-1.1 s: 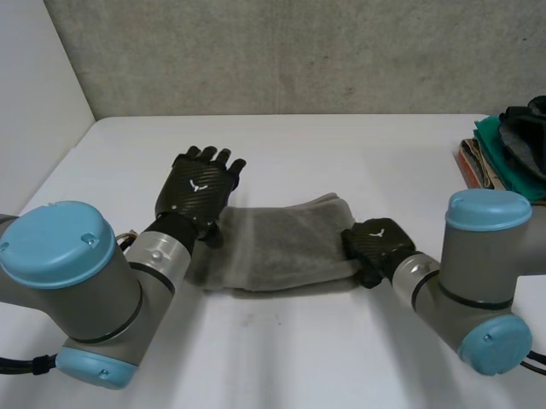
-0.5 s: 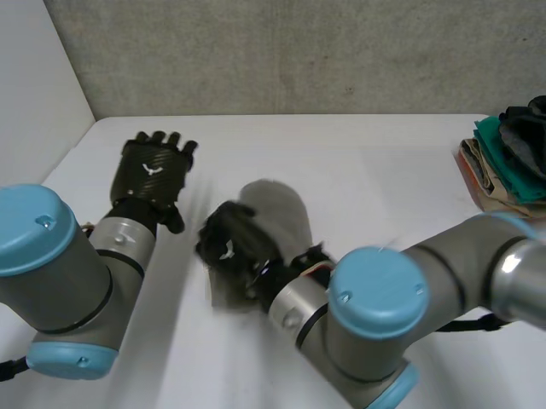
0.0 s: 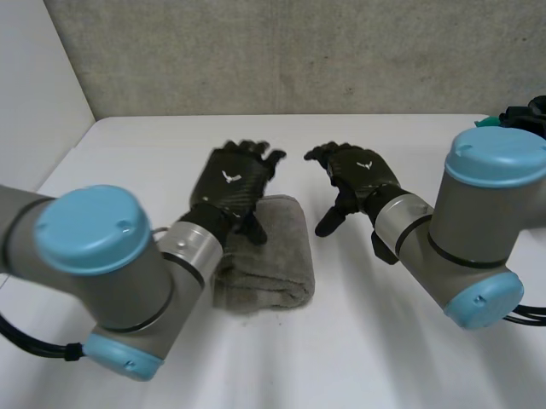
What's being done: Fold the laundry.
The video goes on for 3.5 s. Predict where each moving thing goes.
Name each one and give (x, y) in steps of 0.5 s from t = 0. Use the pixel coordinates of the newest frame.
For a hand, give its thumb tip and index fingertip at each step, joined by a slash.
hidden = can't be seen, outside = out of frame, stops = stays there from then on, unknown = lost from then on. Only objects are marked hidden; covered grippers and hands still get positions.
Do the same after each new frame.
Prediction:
gray towel: (264, 254) (250, 256) (254, 259) (253, 260) (258, 255) (267, 228) (375, 106) (496, 74)
left robot hand: (260, 240)/(282, 154) (222, 295)/(234, 222) (214, 290)/(240, 211) (240, 234)/(292, 145) (243, 243)/(301, 155) (239, 237)/(298, 148) (231, 218)/(284, 124) (230, 217)/(280, 123)
right robot hand: (320, 232)/(307, 157) (290, 266)/(271, 196) (293, 293)/(269, 228) (283, 312)/(258, 234) (277, 311)/(260, 237) (277, 258)/(262, 203) (391, 129)/(375, 71) outside

